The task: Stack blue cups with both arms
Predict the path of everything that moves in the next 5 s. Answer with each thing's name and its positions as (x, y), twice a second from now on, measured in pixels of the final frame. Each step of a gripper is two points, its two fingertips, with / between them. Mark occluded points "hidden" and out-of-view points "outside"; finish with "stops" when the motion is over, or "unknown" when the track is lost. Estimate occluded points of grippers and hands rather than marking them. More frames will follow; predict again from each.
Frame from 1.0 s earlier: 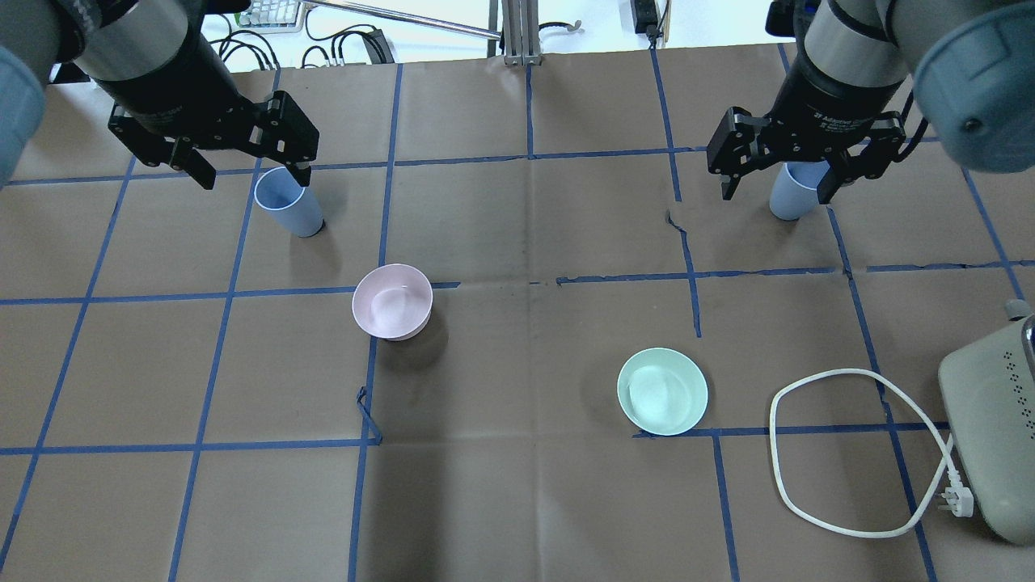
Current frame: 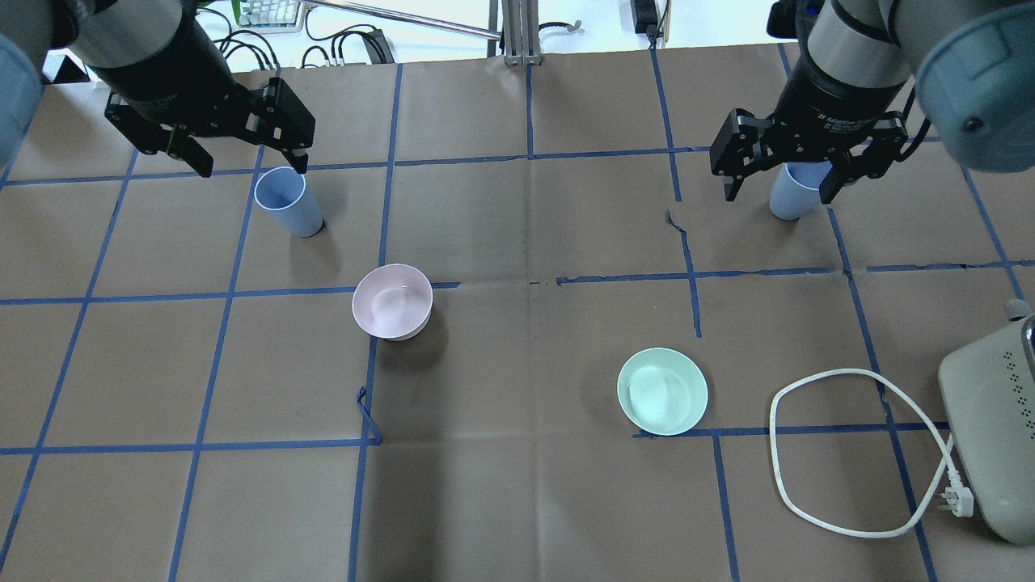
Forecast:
blue cup: (289, 200) (289, 200) (289, 200) (289, 200) (289, 199) (301, 187) (403, 160) (459, 171) (515, 182) (532, 186) (532, 186)
blue cup: (804, 183) (804, 183) (804, 183) (804, 183) (804, 183) (804, 183) (808, 182) (830, 160) (852, 138) (854, 133) (726, 121)
robot's left gripper: (215, 168)/(301, 165) (226, 138)/(301, 134) (265, 167)/(324, 169) (288, 195)/(340, 198) (300, 203)/(316, 204) (320, 182)/(323, 182) (427, 156)/(430, 155) (524, 166)/(527, 166) (537, 186)/(548, 184) (492, 170)/(551, 163) (365, 142)/(441, 146)
robot's right gripper: (730, 195)/(817, 198) (754, 170)/(835, 167) (834, 115)/(906, 106) (839, 119)/(903, 112) (820, 158)/(878, 152) (811, 182)/(865, 176) (831, 184)/(839, 183) (860, 147)/(864, 146) (893, 126)/(896, 125) (884, 128)/(888, 128) (777, 116)/(781, 116)

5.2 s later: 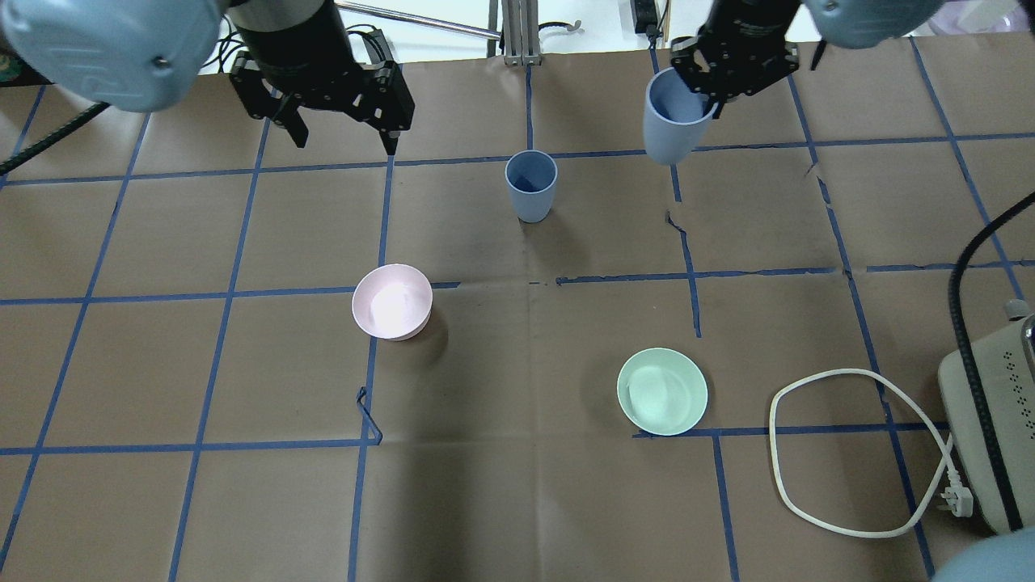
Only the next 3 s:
blue cup: (676, 116) (556, 130) (541, 138) (529, 151) (530, 165) stops
robot's left gripper: (312, 143)/(393, 149) (238, 170)/(323, 167) (222, 174)/(309, 168) stops
robot's right gripper: (709, 115)/(712, 115) (566, 132)/(570, 132) (552, 133)/(556, 133) (557, 149)/(560, 149) (556, 156)/(561, 156) (545, 101)/(604, 107) (641, 131)/(722, 131)

